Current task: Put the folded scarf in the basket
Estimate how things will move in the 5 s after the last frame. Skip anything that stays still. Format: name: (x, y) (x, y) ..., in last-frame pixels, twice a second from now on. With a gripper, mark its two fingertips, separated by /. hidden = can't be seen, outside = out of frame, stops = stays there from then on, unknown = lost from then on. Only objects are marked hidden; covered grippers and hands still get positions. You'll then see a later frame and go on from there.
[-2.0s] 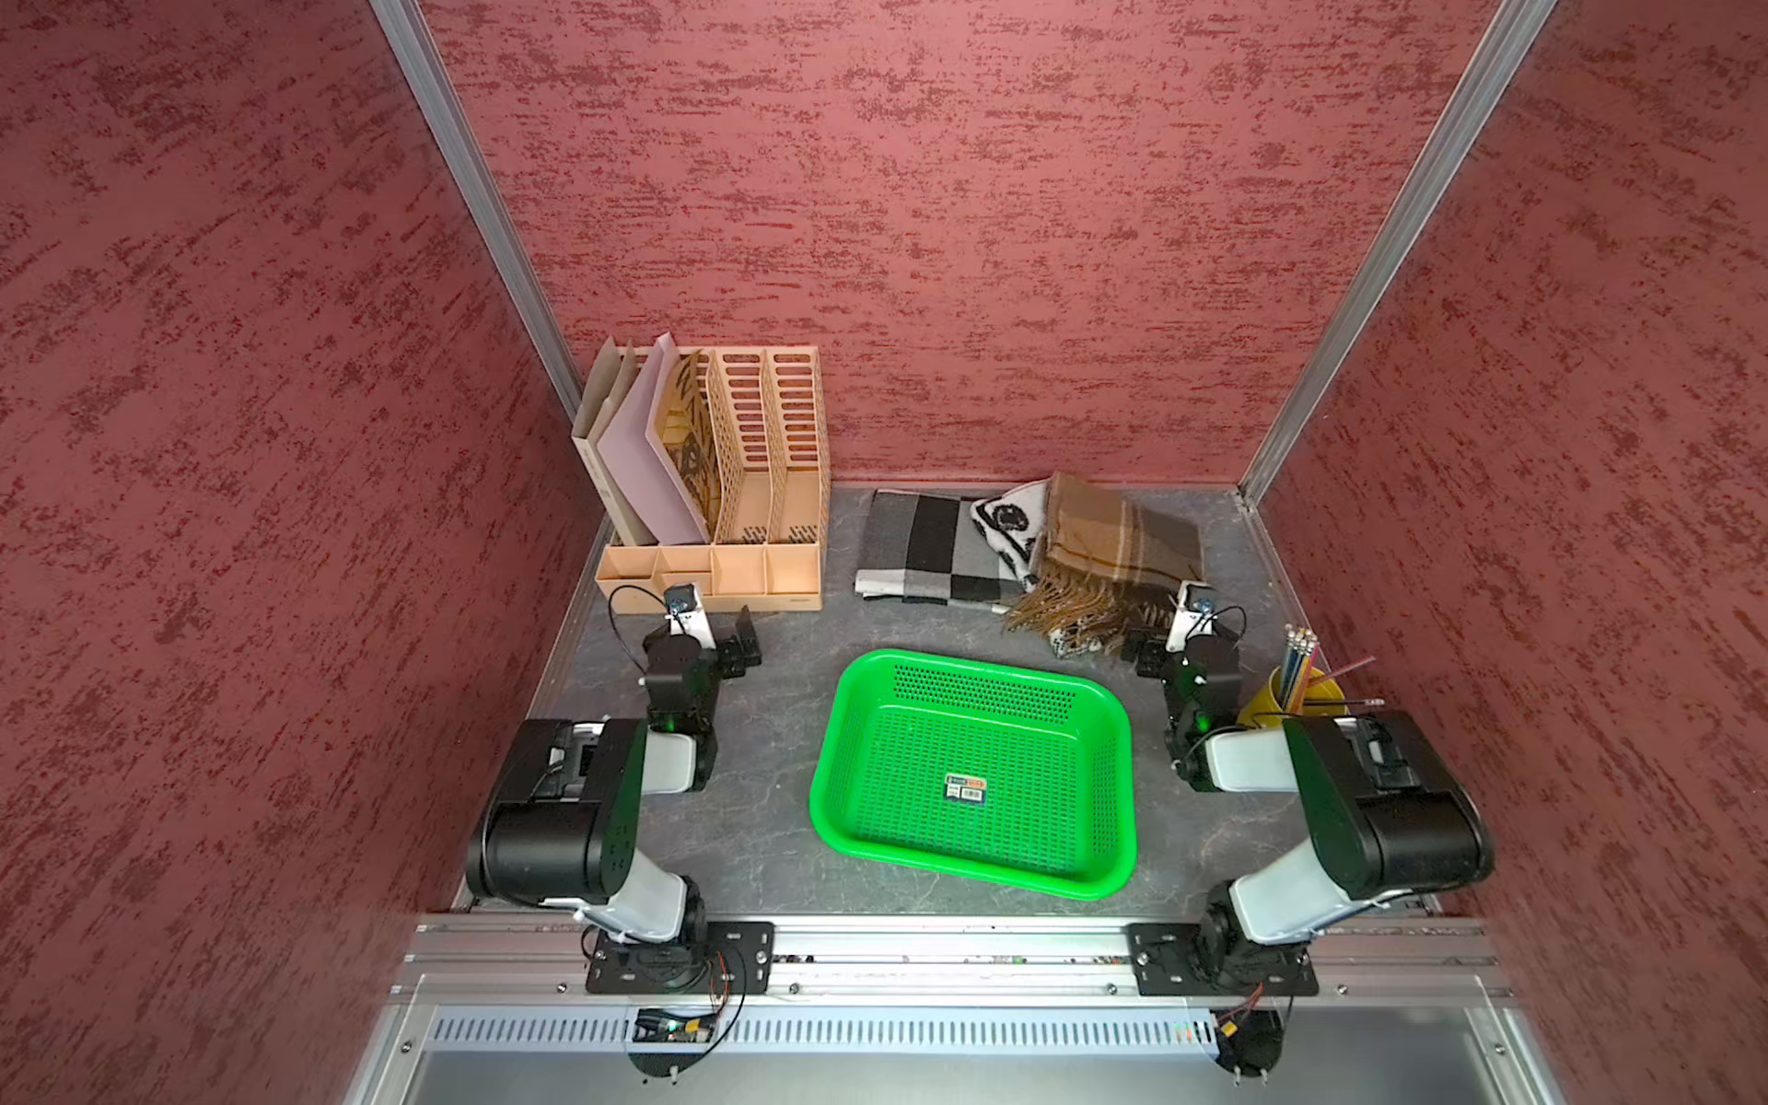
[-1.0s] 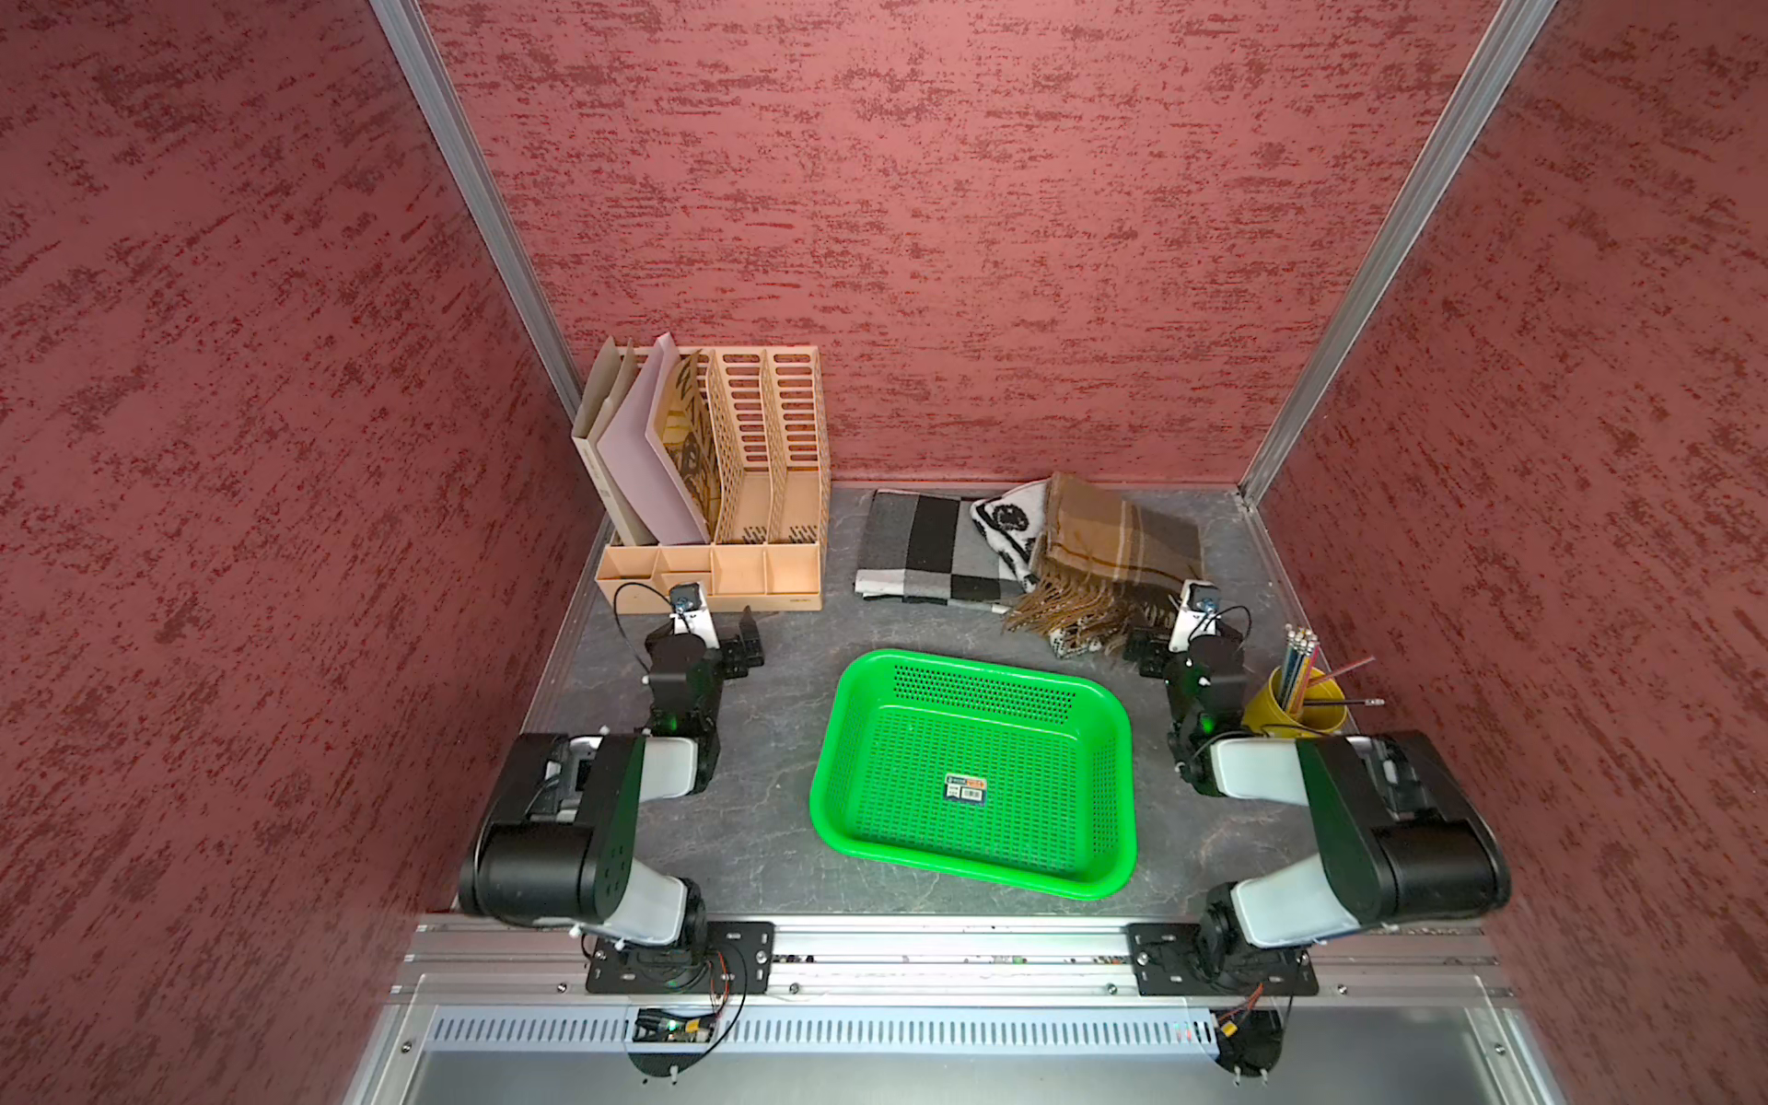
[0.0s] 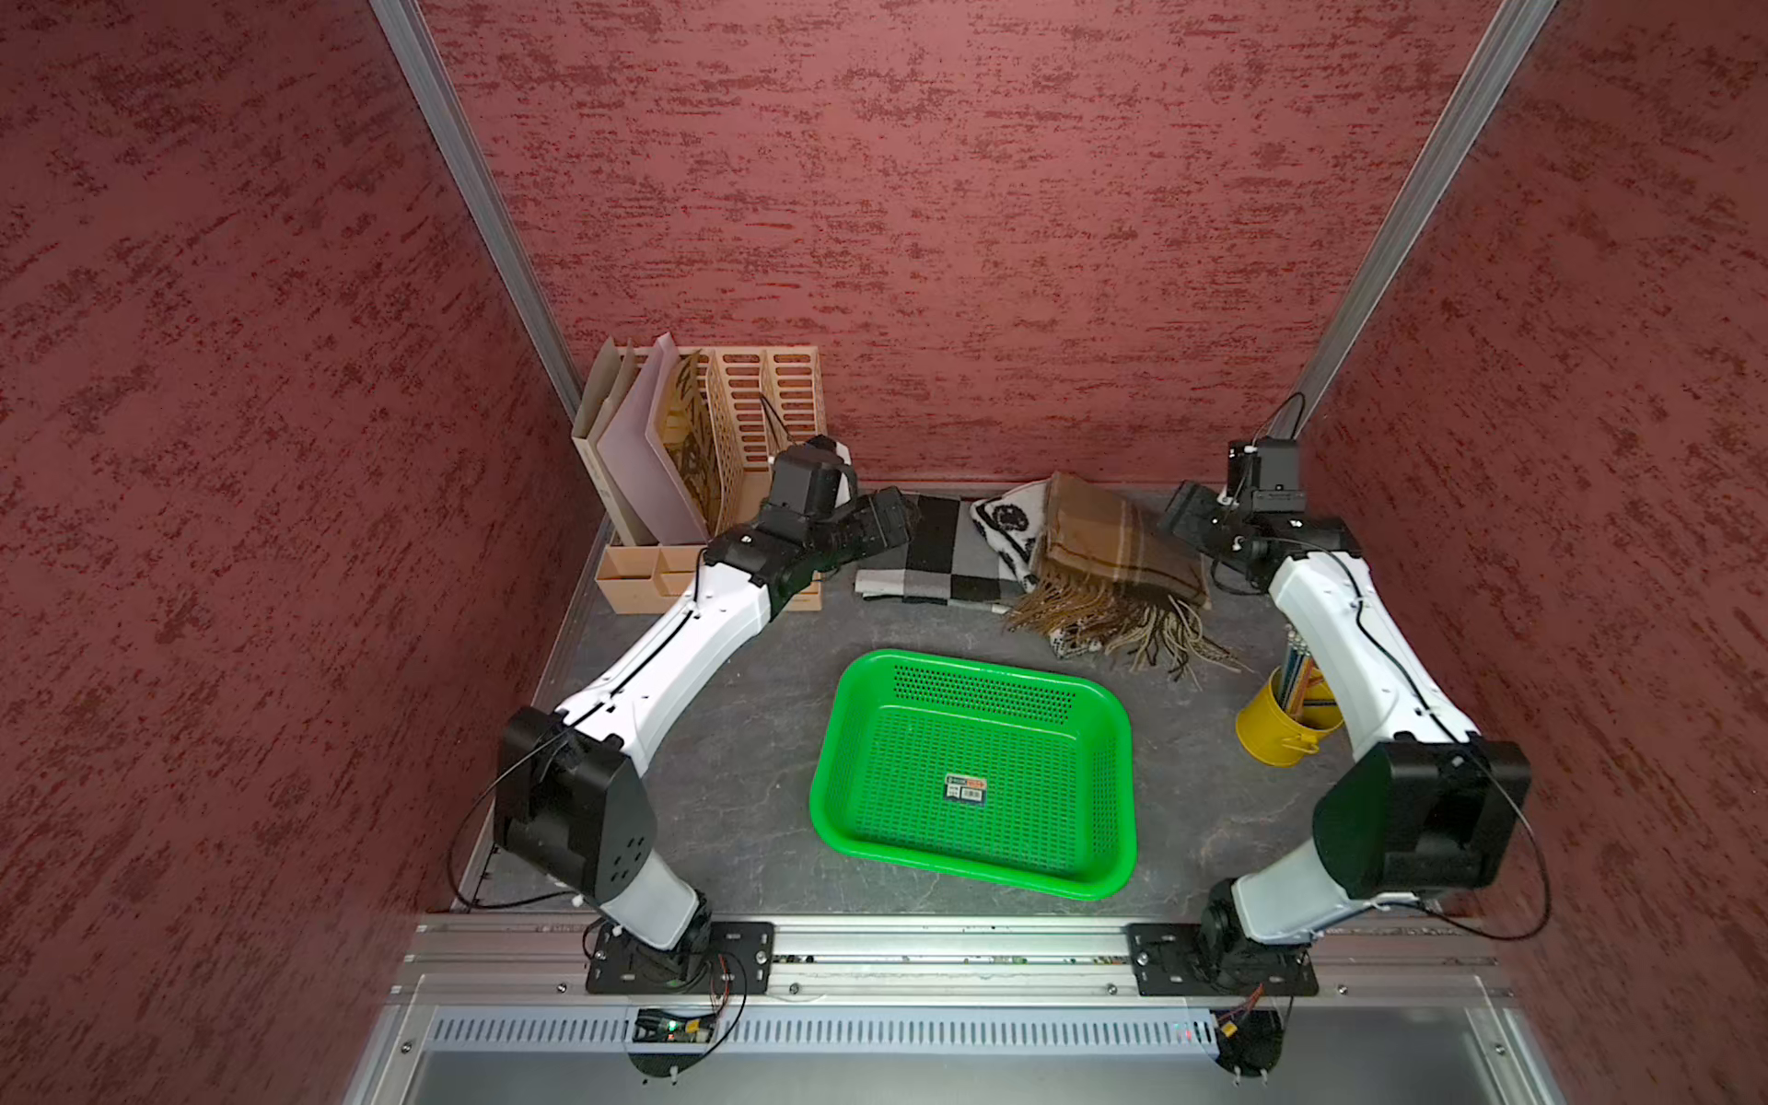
robot's left gripper: (861, 533)/(917, 513) (978, 553)/(1030, 532) (1016, 570)/(1064, 546) (1036, 568)/(1072, 548) (1048, 567)/(1071, 553) (1053, 567)/(1070, 556) (1064, 550)/(1079, 540) (1060, 564)/(1072, 556) (1073, 555)/(1075, 553) (1100, 516)/(1101, 514) (1056, 549)/(1057, 547)
robot's right gripper: (1168, 508)/(1219, 535) (1169, 539)/(1213, 565) (1191, 546)/(1234, 575) (1195, 565)/(1236, 594) (1194, 560)/(1235, 588) (1197, 557)/(1237, 586) (1200, 559)/(1241, 590) (1199, 558)/(1240, 590) (1196, 557)/(1237, 589) (1196, 538)/(1236, 575) (1167, 555)/(1200, 591)

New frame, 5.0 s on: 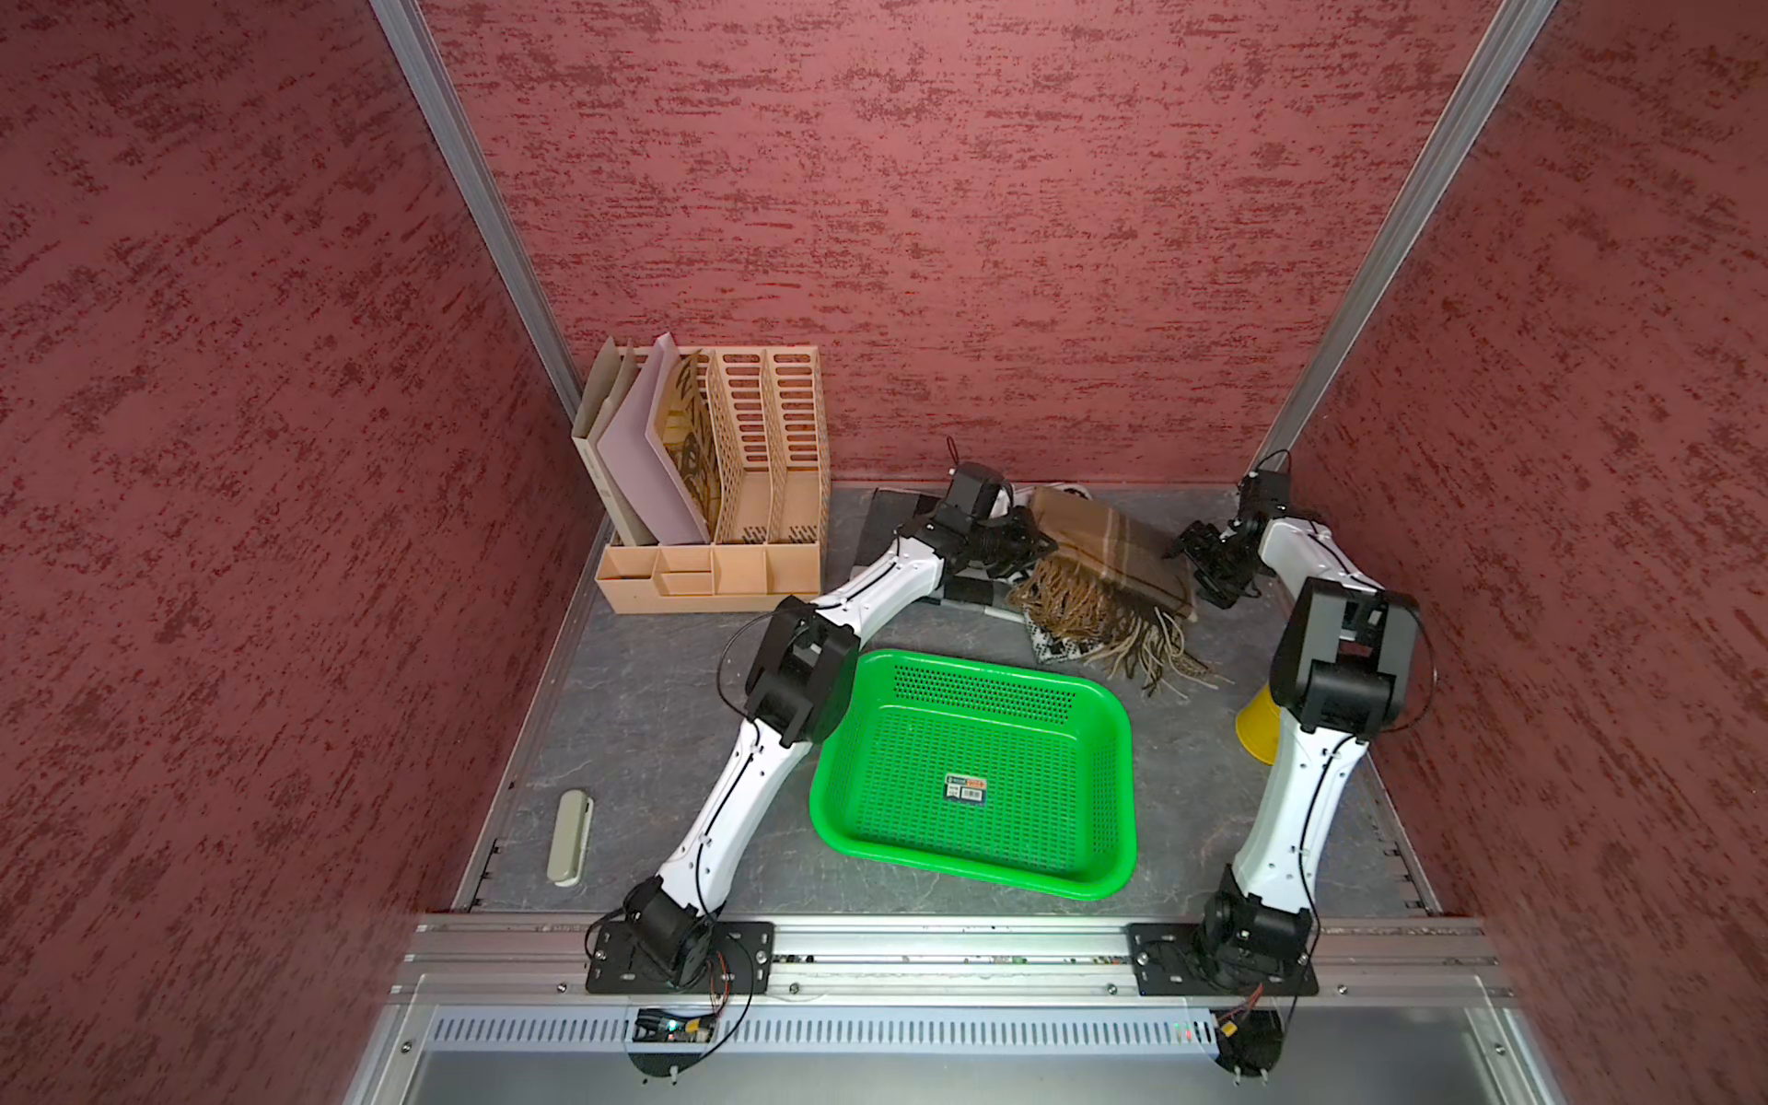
brown fringed plaid scarf: (1110, 575) (1108, 575) (1105, 577) (1105, 577) (1114, 576) (1119, 569) (1113, 553) (1046, 618) (1006, 697) (991, 723) (983, 738)
robot's left gripper: (1057, 548)/(1058, 546) (1056, 553)/(1058, 551) (1064, 554)/(1066, 553) (1066, 549)/(1068, 548) (1079, 526)/(1081, 525) (1080, 525)/(1082, 523) (1071, 485)/(1072, 483) (971, 578)/(973, 577) (933, 663)/(935, 662) (906, 731)/(908, 730) (897, 773)/(900, 772)
robot's right gripper: (1168, 555)/(1201, 590) (1155, 559)/(1183, 592) (1156, 571)/(1184, 605) (1167, 581)/(1169, 584) (1187, 538)/(1188, 540) (1194, 530)/(1195, 532) (1192, 502)/(1194, 504) (1108, 559)/(1110, 560) (1077, 642)/(1079, 644) (1062, 701)/(1064, 702) (1053, 728)/(1056, 729)

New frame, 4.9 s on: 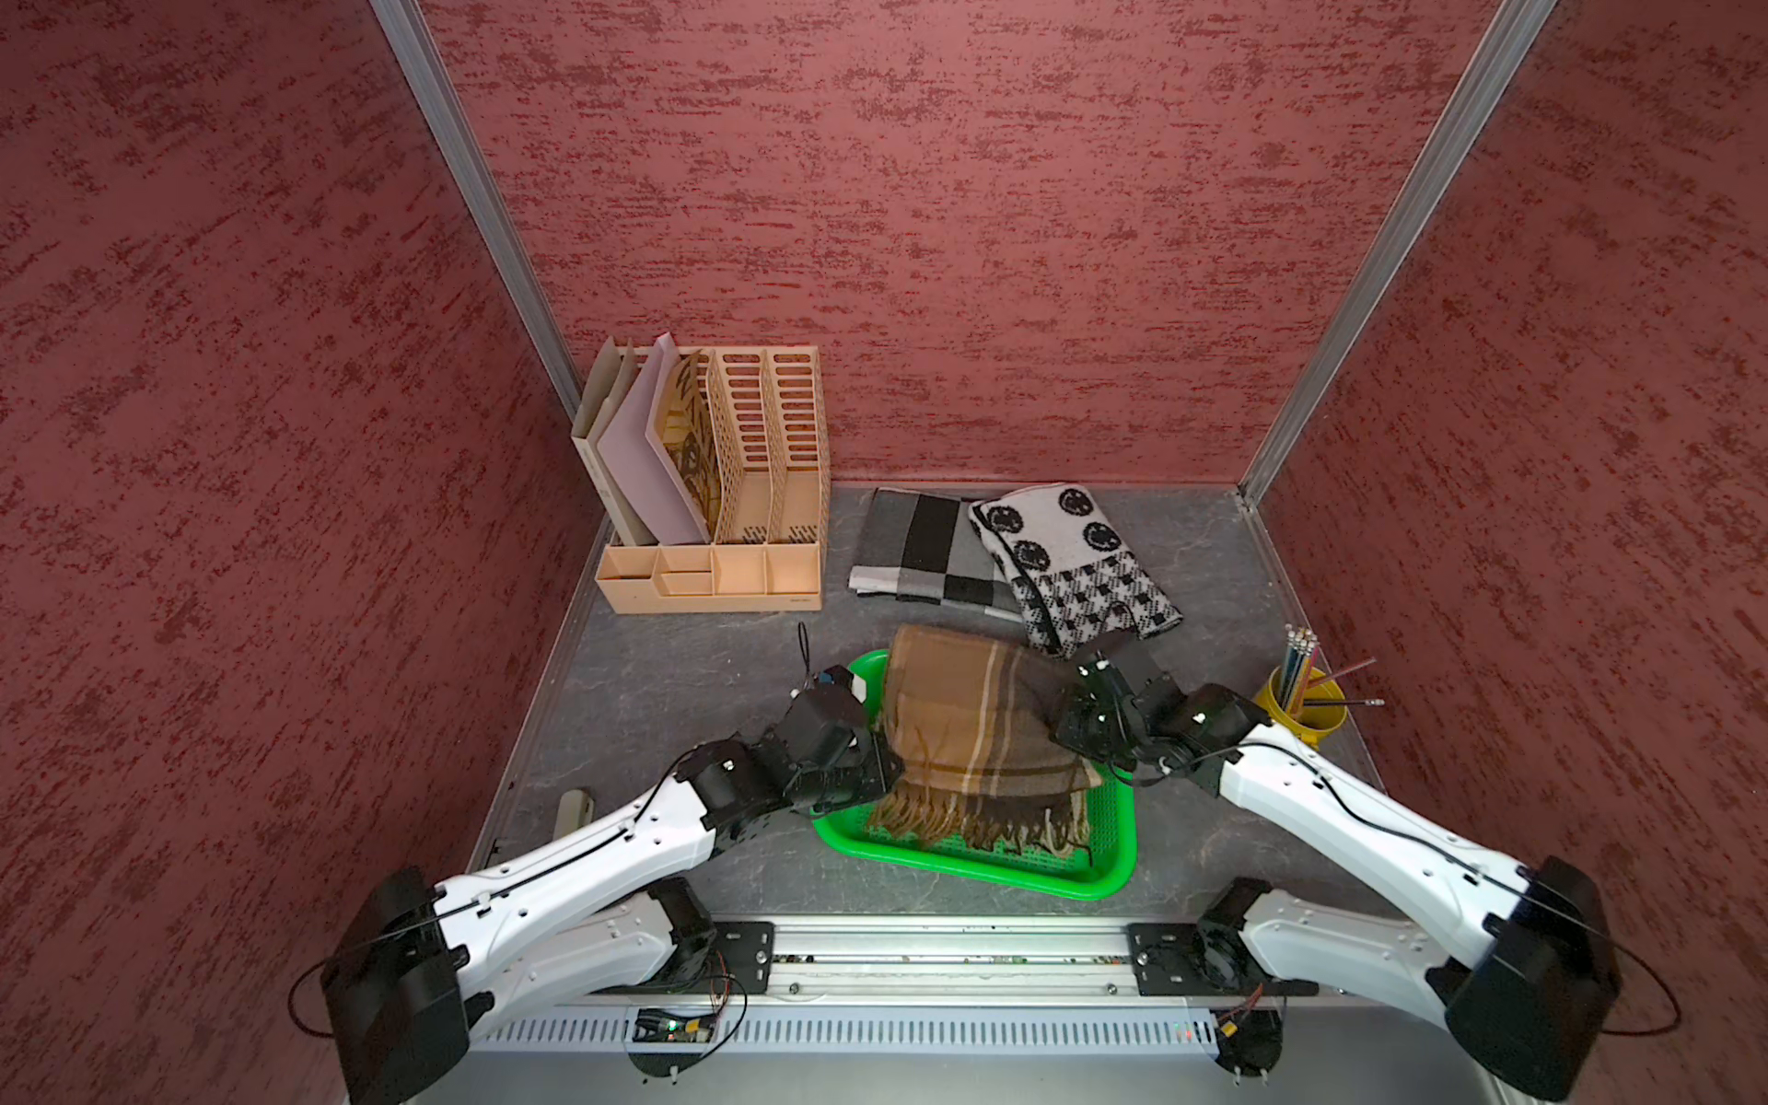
brown fringed plaid scarf: (984, 735) (981, 759) (977, 774) stops
robot's left gripper: (899, 769)/(901, 768) (894, 796)/(897, 796) (888, 810)/(890, 810) (858, 793)/(895, 787) (888, 756)/(909, 751) (910, 790)/(927, 786) (887, 779)/(907, 774) (900, 631)/(934, 613) (901, 581)/(925, 563) stops
robot's right gripper: (1055, 726)/(1057, 727) (1051, 745)/(1053, 746) (1048, 762)/(1051, 762) (1046, 746)/(1097, 766) (1055, 748)/(1071, 753) (1048, 790)/(1066, 795) (1048, 707)/(1091, 726) (1064, 576)/(1107, 597) (980, 545)/(1033, 534) (987, 559)/(1031, 538) (998, 541)/(1033, 524)

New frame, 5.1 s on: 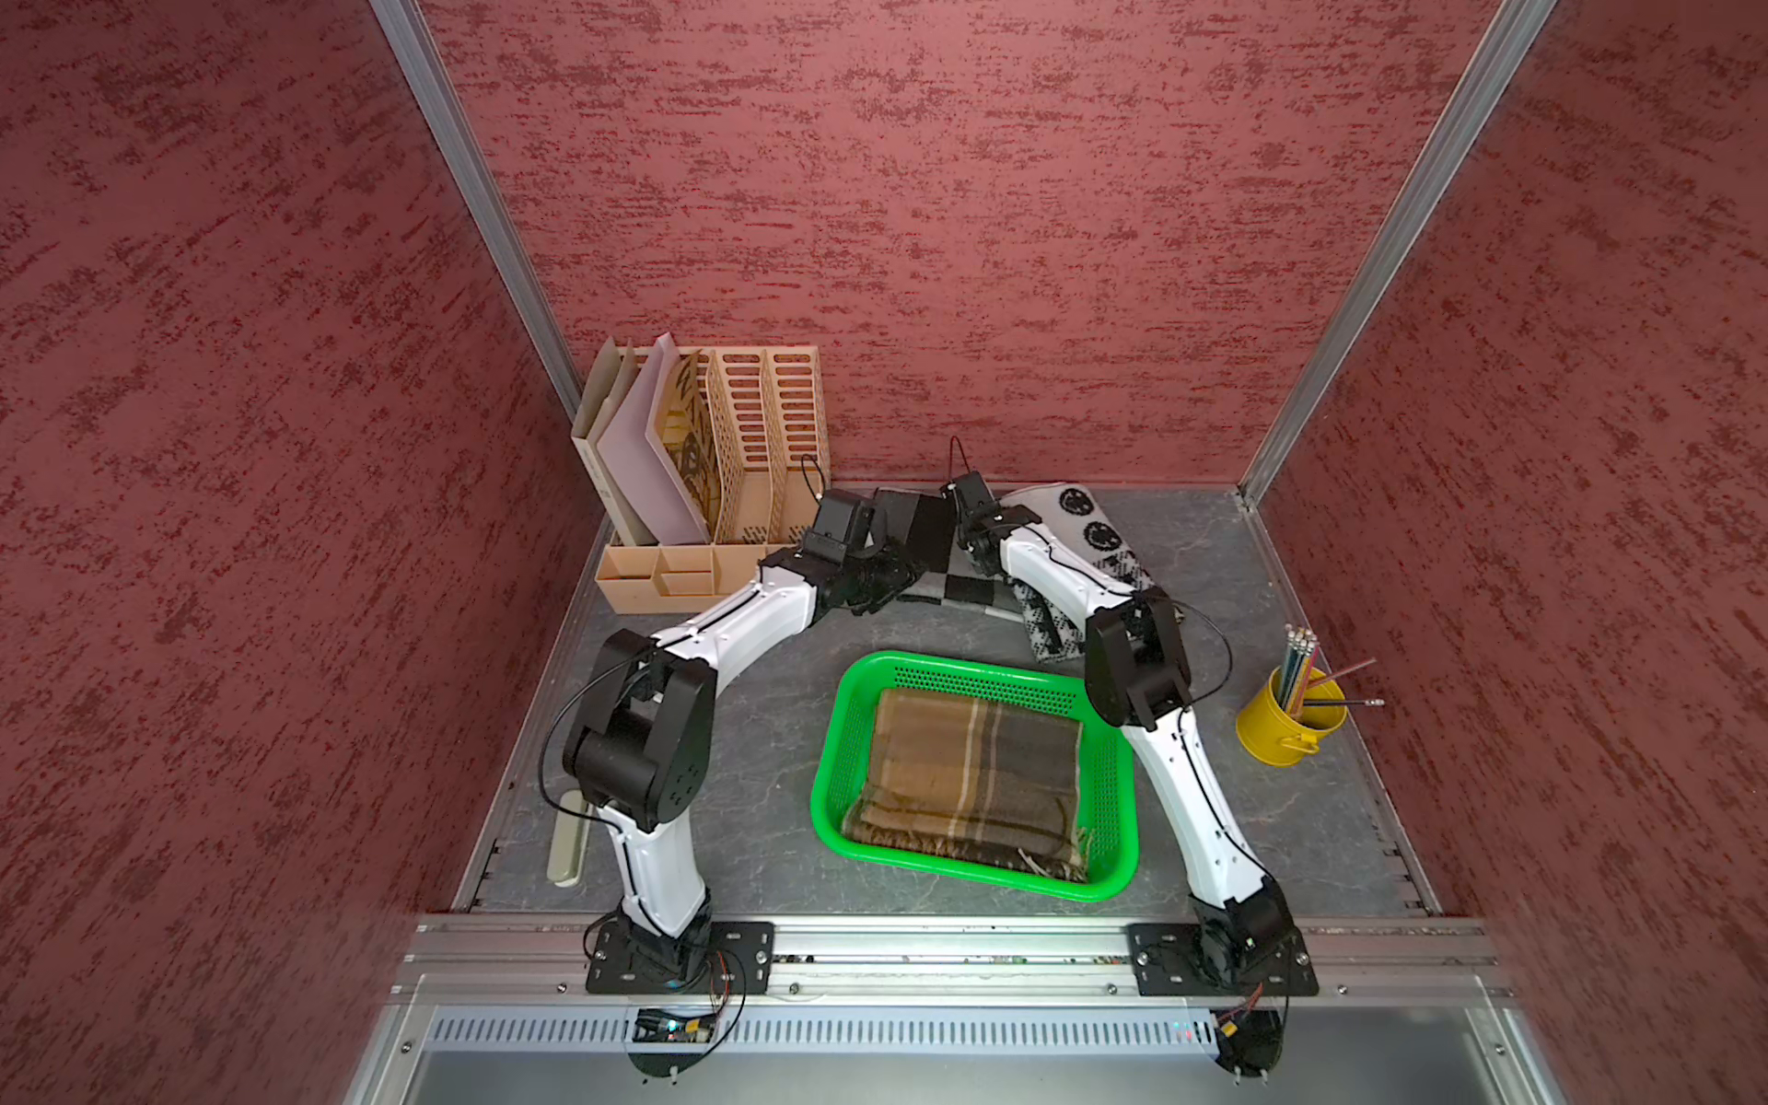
smiley and houndstooth scarf: (1072, 566) (1075, 569) (1067, 580) (1051, 595) (1036, 599) (1030, 594) (1039, 591) (1044, 591) (1051, 585) (1054, 556) (1039, 610)
robot's left gripper: (902, 584)/(923, 568) (897, 592)/(919, 576) (897, 595)/(919, 579) (894, 595)/(924, 573) (924, 553)/(959, 534) (942, 572)/(976, 562) (960, 575)/(982, 568) (978, 566)/(985, 564) (1004, 543)/(1006, 542) (1002, 496)/(1004, 495) (949, 554)/(951, 553)
robot's right gripper: (1002, 544)/(1032, 529) (1023, 535)/(1025, 534) (1051, 520)/(1053, 520) (1002, 571)/(1005, 570) (983, 589)/(1029, 574) (1076, 634)/(1120, 662) (1092, 649)/(1127, 689) (1093, 639)/(1107, 659) (1105, 614)/(1108, 618) (1113, 566)/(1116, 569) (1105, 593)/(1109, 595)

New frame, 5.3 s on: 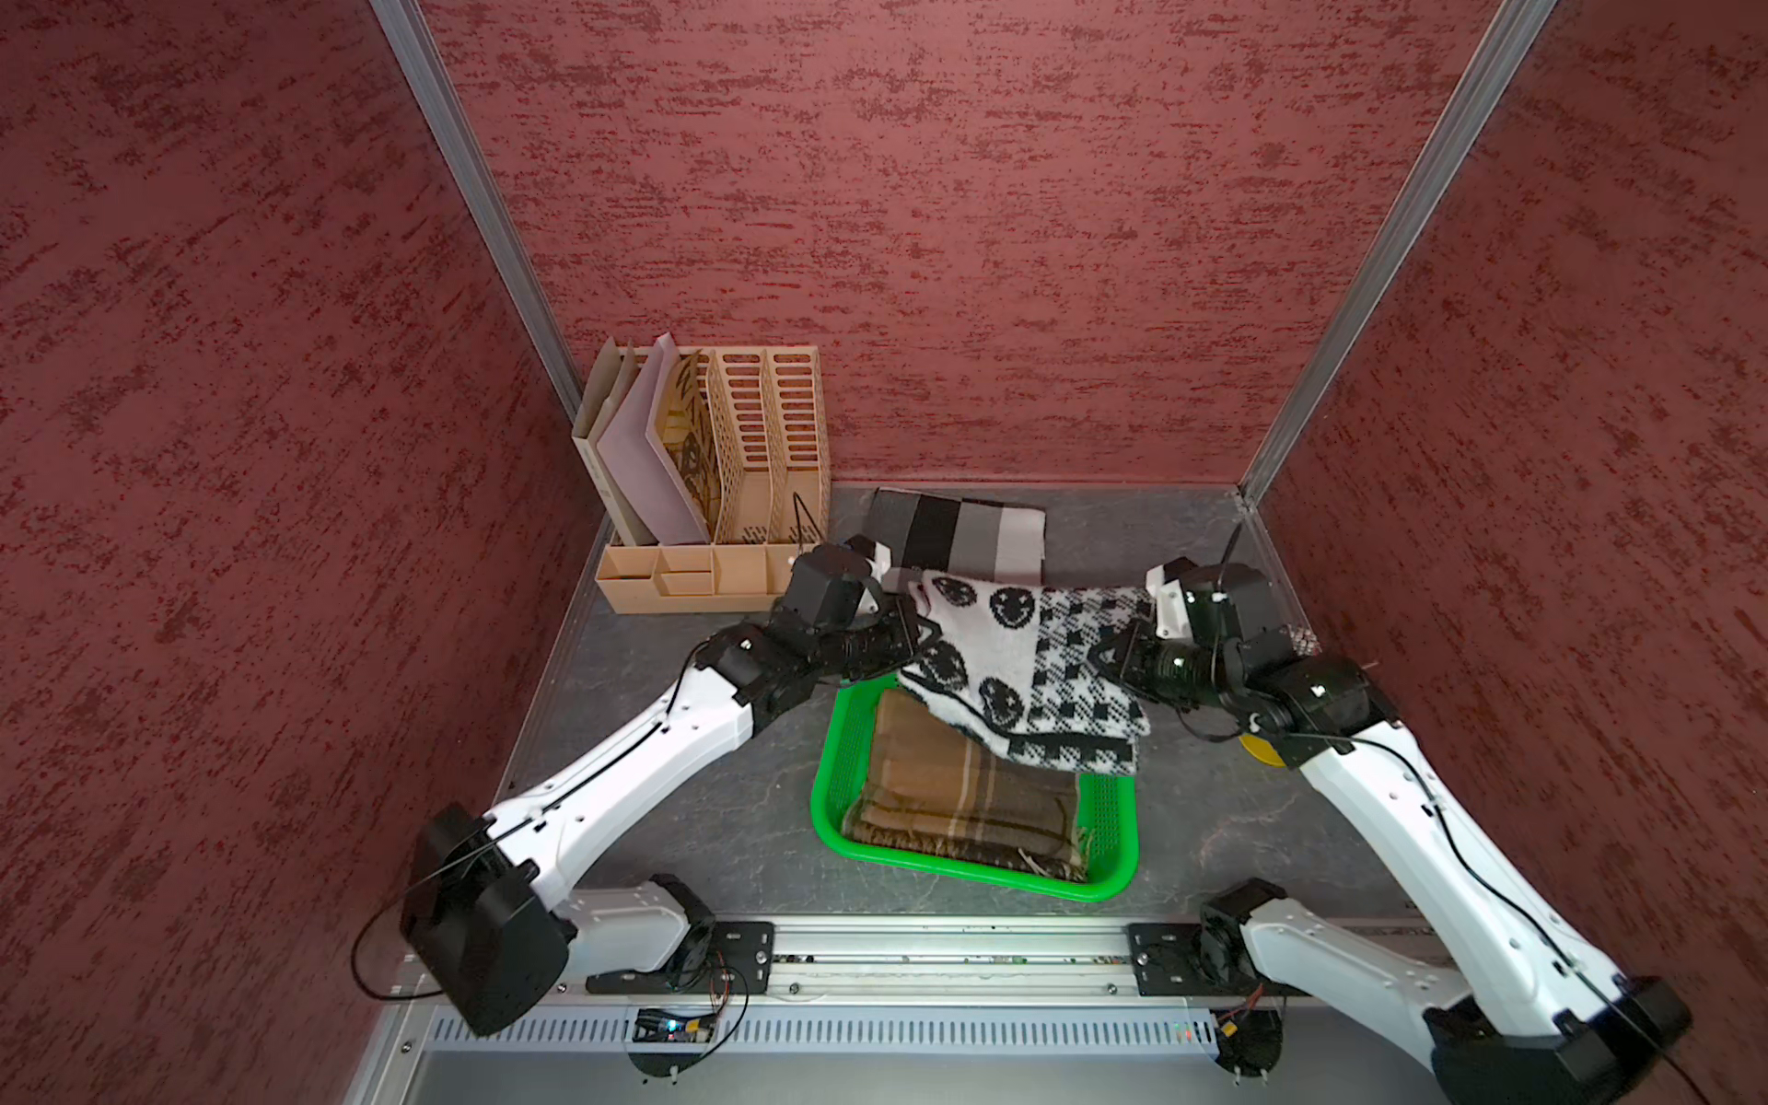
smiley and houndstooth scarf: (1025, 669) (999, 730) (991, 746) (987, 757) (980, 771) stops
robot's left gripper: (935, 633)/(938, 632) (902, 718)/(905, 716) (884, 739)/(887, 738) (880, 767)/(883, 765) (870, 777)/(873, 776) (852, 776)/(866, 771) (856, 750)/(883, 743) (880, 779)/(895, 775) (854, 715)/(875, 706) (799, 644)/(818, 632) (794, 649)/(814, 636)
robot's right gripper: (1091, 654)/(1095, 657) (1067, 735)/(1071, 737) (1063, 736)/(1068, 737) (1067, 753)/(1071, 754) (1061, 770)/(1065, 772) (1064, 746)/(1104, 764) (1075, 754)/(1089, 759) (1051, 719)/(1081, 729) (1050, 584)/(1085, 604) (986, 546)/(1008, 554) (947, 587)/(969, 588)

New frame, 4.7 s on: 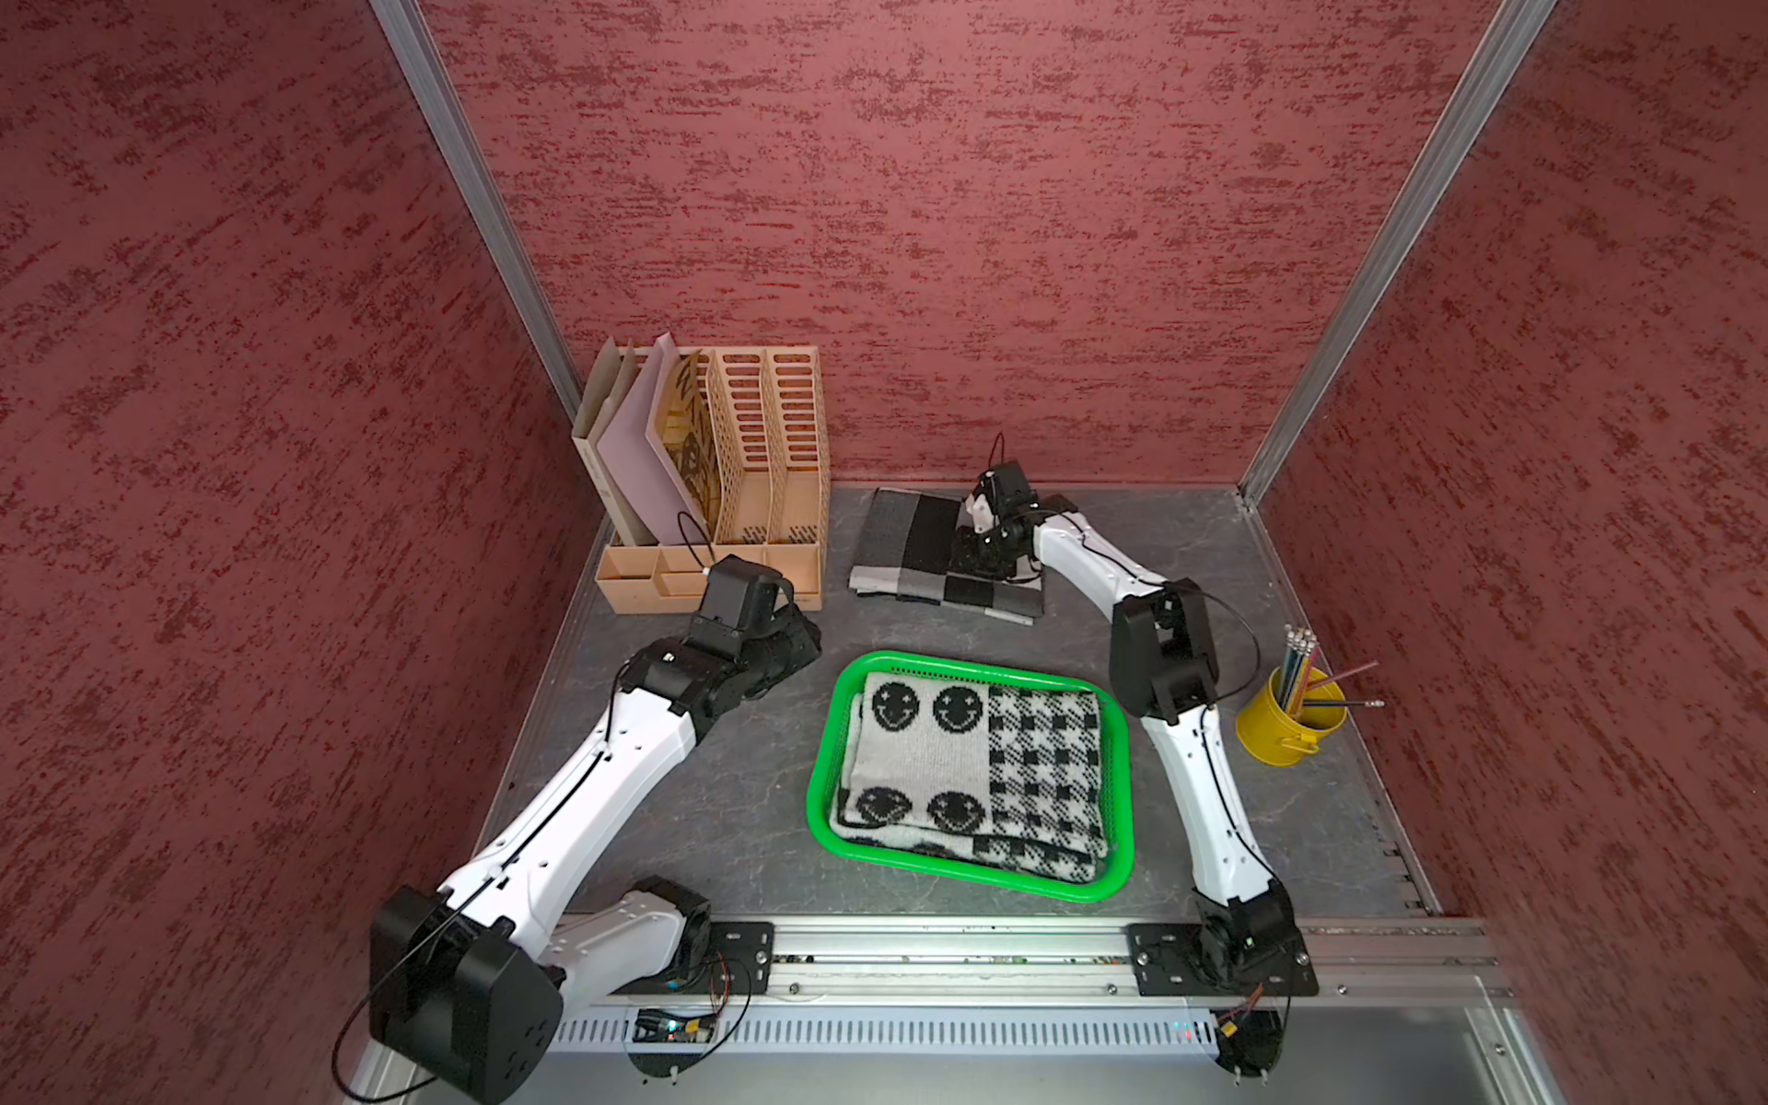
black and grey checked scarf: (950, 552) (967, 583) (978, 599) (981, 602) (981, 602) (981, 602) (981, 601) (981, 594) (985, 564) (981, 564) (981, 688)
robot's left gripper: (798, 644)/(818, 632) (793, 646)/(818, 631) (811, 629)/(853, 609) (870, 575)/(915, 565) (880, 584)/(923, 577) (885, 592)/(924, 584) (918, 591)/(920, 591) (932, 562)/(935, 562) (934, 534)/(938, 533) (915, 513)/(918, 512) (898, 636)/(903, 636)
robot's right gripper: (947, 563)/(968, 568) (966, 616)/(989, 614) (986, 634)/(1015, 629) (1072, 576)/(1112, 594) (1061, 596)/(1099, 618) (1042, 598)/(1071, 613) (1046, 605)/(1050, 607) (1043, 586)/(1048, 587) (1052, 558)/(1057, 560) (1057, 558)/(1063, 559) (1064, 681)/(1070, 682)

